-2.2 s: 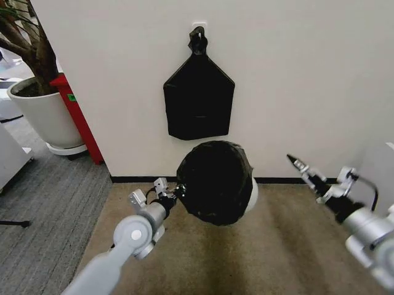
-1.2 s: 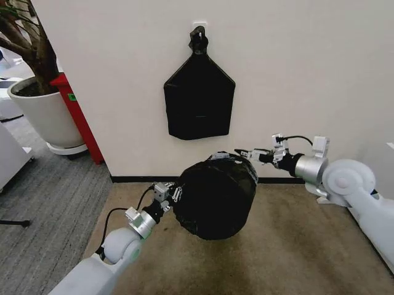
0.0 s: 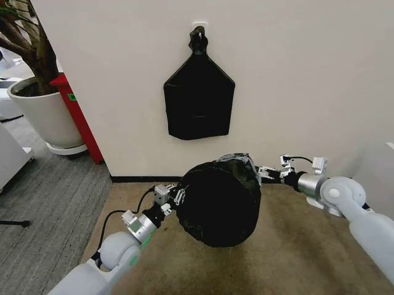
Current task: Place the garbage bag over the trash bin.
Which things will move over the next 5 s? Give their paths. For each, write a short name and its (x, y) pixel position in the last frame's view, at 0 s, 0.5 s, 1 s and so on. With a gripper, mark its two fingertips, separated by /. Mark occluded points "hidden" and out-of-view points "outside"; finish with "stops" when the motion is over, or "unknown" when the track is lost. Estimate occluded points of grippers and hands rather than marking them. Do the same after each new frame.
black garbage bag: (220, 200) (219, 199) (218, 198) (218, 198) (218, 198) (211, 197) (205, 196) (201, 203) (201, 221) (198, 224) (197, 224)
round trash bin: (220, 200) (220, 199) (219, 199) (218, 199) (218, 199) (211, 199) (205, 199) (201, 206) (201, 224) (198, 228) (196, 228)
robot's left gripper: (191, 177)/(191, 178) (189, 177)/(189, 177) (189, 175)/(190, 175) (191, 176)/(191, 177) (191, 173)/(192, 173) (183, 172)/(184, 172) (173, 180)/(173, 180) (171, 201)/(171, 201) (173, 213)/(173, 213) (168, 215)/(174, 213) (158, 217)/(176, 211)
robot's right gripper: (261, 168)/(249, 165) (262, 157)/(248, 152) (268, 167)/(253, 162) (269, 178)/(257, 171) (265, 180)/(253, 174) (272, 171)/(260, 164) (296, 169)/(282, 162) (280, 180)/(263, 174) (277, 183)/(259, 177) (278, 182)/(260, 176) (276, 179)/(258, 173)

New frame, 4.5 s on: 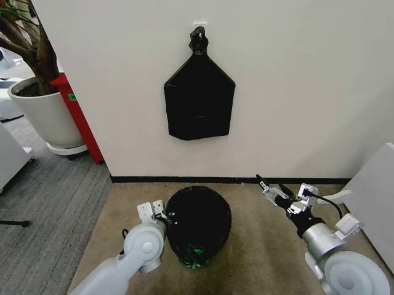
robot's left gripper: (168, 215)/(174, 213) (158, 217)/(176, 211) (153, 214)/(174, 206) (153, 214)/(174, 206) (156, 218)/(177, 211) (161, 219)/(182, 213) (164, 221)/(184, 214) (166, 220)/(186, 214) (164, 219)/(184, 212) (166, 216)/(186, 209) (161, 213)/(181, 206)
robot's right gripper: (278, 182)/(260, 176) (276, 179)/(258, 173) (274, 180)/(256, 174) (264, 170)/(244, 166) (206, 170)/(186, 163) (195, 184)/(178, 170) (190, 193)/(172, 181) (189, 201)/(171, 191) (193, 202)/(175, 193) (195, 204)/(177, 195) (198, 204)/(180, 196)

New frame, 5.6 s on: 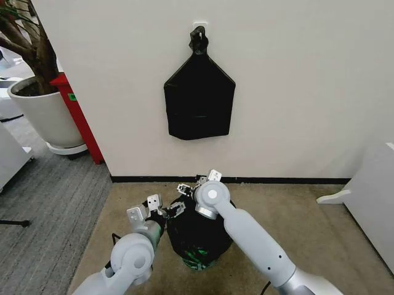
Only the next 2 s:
robot's left gripper: (163, 206)/(184, 199) (159, 192)/(181, 189) (119, 183)/(145, 188) (98, 215)/(129, 218) (109, 220)/(141, 225)
robot's right gripper: (199, 198)/(180, 188) (205, 182)/(187, 171) (267, 166)/(245, 166) (312, 206)/(284, 205) (314, 202)/(285, 200)

